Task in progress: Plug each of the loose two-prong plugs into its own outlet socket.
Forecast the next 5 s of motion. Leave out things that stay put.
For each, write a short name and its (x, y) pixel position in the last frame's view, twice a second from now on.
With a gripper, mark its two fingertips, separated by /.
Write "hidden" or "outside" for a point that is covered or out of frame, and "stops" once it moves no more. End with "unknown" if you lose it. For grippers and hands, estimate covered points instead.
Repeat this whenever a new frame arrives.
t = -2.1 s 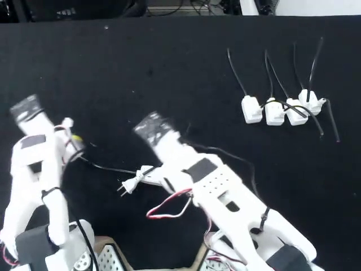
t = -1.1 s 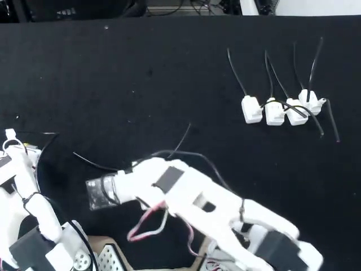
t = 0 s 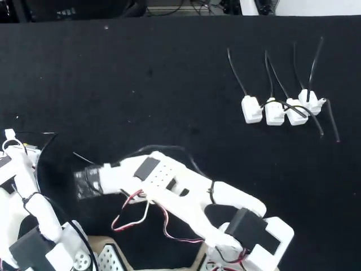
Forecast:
white two-prong plug with black cord: hidden (166, 161) (177, 180) (168, 189) (169, 178) (179, 170) (188, 170) (193, 172) (192, 174) (191, 177) hidden
white outlet socket with black cord: hidden (153, 176) (152, 176) hidden (153, 154) stops
left gripper: (20, 161)/(31, 147) (20, 161)/(31, 147) (51, 152)/(67, 138) (59, 150)/(76, 136) stops
right gripper: (134, 187)/(130, 180) (167, 166)/(170, 158) (177, 185)/(182, 178) (168, 194)/(172, 186) (169, 182)/(174, 175) (179, 174)/(184, 167) (188, 175)/(194, 168) (193, 177)/(199, 169) (192, 179)/(198, 172) (191, 182)/(197, 174) (177, 175)/(183, 168)

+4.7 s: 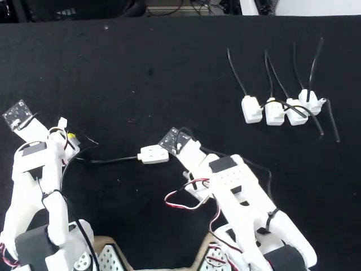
white two-prong plug with black cord: (191, 177) hidden (128, 169) (130, 170) (132, 172) (133, 173) (149, 169) (167, 159) (173, 152) stops
left gripper: (58, 150)/(74, 136) (56, 152)/(75, 139) (77, 146)/(102, 137) (88, 146)/(113, 140) (99, 145)/(125, 143) (104, 145)/(129, 145) (100, 145)/(126, 144) (94, 147)/(119, 144) (91, 148)/(117, 145) stops
right gripper: (191, 182)/(197, 174) (168, 171)/(174, 164) (127, 174)/(133, 167) (130, 176)/(135, 168) (133, 177)/(138, 169) (134, 178)/(139, 169) (149, 175)/(155, 167) (166, 164)/(173, 157) (171, 157)/(178, 150) (171, 152)/(179, 147) (169, 150)/(176, 146)

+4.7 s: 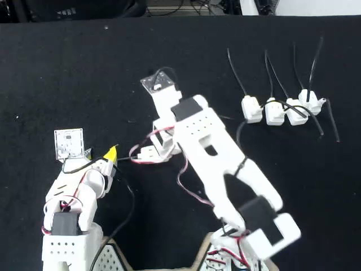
white two-prong plug with black cord: (175, 150) (170, 151) (169, 149) (168, 148) (165, 148) (162, 150) (159, 153) (172, 148) (207, 133) (229, 123) (234, 120)
white outlet socket with black cord: (153, 154) (153, 154) (153, 154) (154, 154) (154, 155) (153, 156) (153, 156) (167, 149) (201, 132) (224, 120) (229, 117)
left gripper: (91, 148)/(116, 146) (91, 148)/(116, 146) (91, 148)/(116, 146) (91, 148)/(116, 146) (91, 148)/(116, 146) (81, 150)/(104, 144) (56, 154)/(75, 140) (42, 156)/(58, 137) stops
right gripper: (171, 150)/(179, 146) (167, 150)/(175, 147) (166, 146)/(174, 144) (165, 144)/(173, 143) (162, 144)/(170, 143) (158, 146)/(167, 144) (157, 150)/(165, 147) (170, 146)/(178, 143) (204, 131)/(213, 129) (227, 121)/(235, 120) (231, 118)/(240, 117)

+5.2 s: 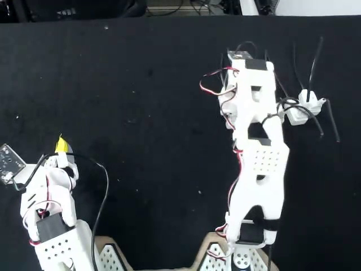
left gripper: (43, 155)/(60, 136) (43, 155)/(60, 136) (43, 155)/(60, 136) (44, 154)/(57, 141) (56, 160)/(67, 151) (71, 167)/(80, 161) (86, 175)/(93, 172) (89, 176)/(96, 174) stops
right gripper: (233, 117)/(241, 115) (234, 110)/(249, 111) (240, 103)/(259, 102) (232, 130)/(250, 128) (231, 147)/(246, 146) (232, 163)/(243, 162) (234, 179)/(240, 178) (237, 182)/(243, 181) (240, 182)/(246, 181) stops

